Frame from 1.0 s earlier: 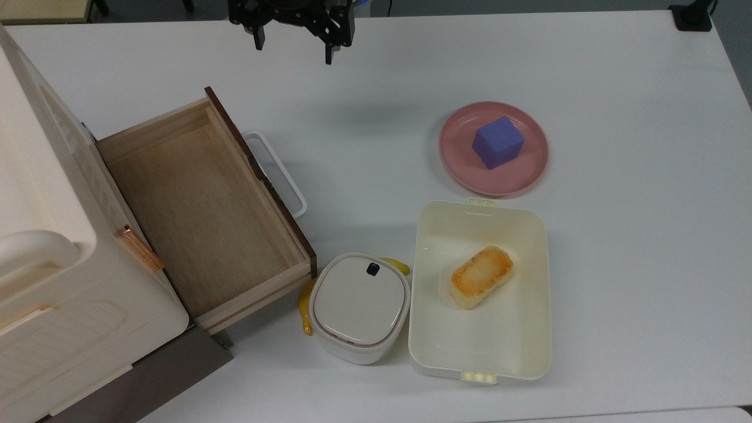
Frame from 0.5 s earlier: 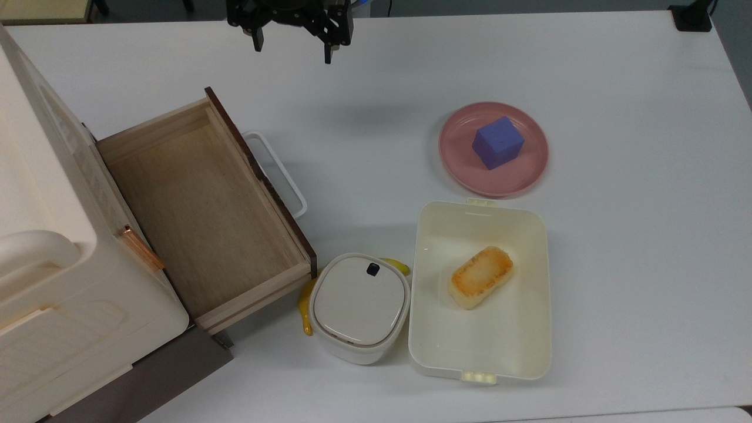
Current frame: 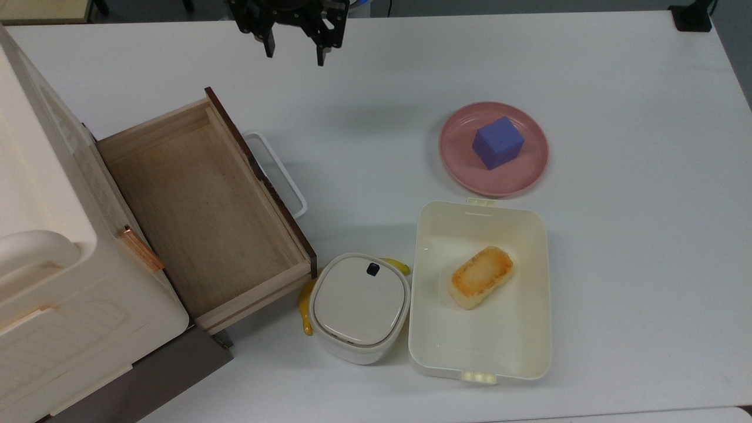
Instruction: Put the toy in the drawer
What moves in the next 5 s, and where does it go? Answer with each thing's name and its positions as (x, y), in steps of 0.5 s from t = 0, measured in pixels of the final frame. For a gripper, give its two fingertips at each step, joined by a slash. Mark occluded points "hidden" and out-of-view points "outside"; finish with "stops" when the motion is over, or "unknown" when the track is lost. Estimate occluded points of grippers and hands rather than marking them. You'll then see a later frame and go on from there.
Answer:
black and white panda toy: hidden hidden hidden hidden hidden hidden hidden hidden hidden (290, 204) (351, 179)
gripper: (271, 51)/(321, 60) (291, 59)/(302, 61) (288, 74)/(310, 79) (275, 113)/(319, 117) (279, 124)/(321, 137) (257, 142)/(298, 165) (251, 159)/(284, 187) (242, 171)/(275, 200) (244, 203)/(265, 221) (286, 210)/(292, 214) (347, 194)/(350, 196)

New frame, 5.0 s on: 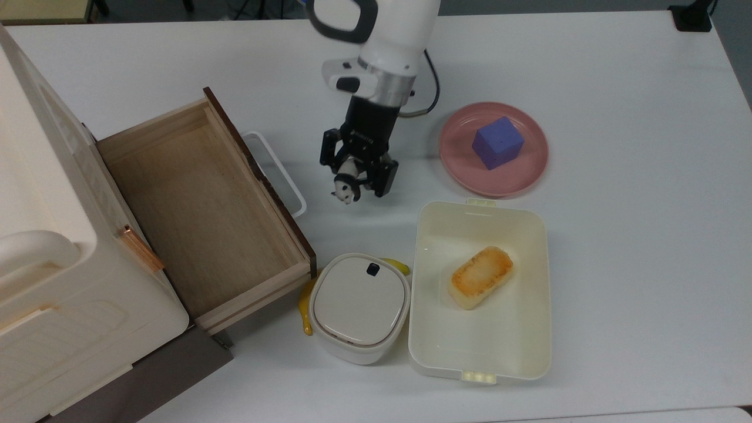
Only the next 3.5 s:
black and white panda toy: (349, 180) (373, 169) (388, 157) (333, 138) (252, 157) (206, 167) stops
gripper: (343, 197)/(346, 199) (371, 185)/(374, 187) (387, 165)/(390, 166) (336, 142)/(339, 143) (226, 135)/(235, 140) (180, 146)/(228, 173) (263, 91)/(320, 111) (258, 54)/(321, 60)

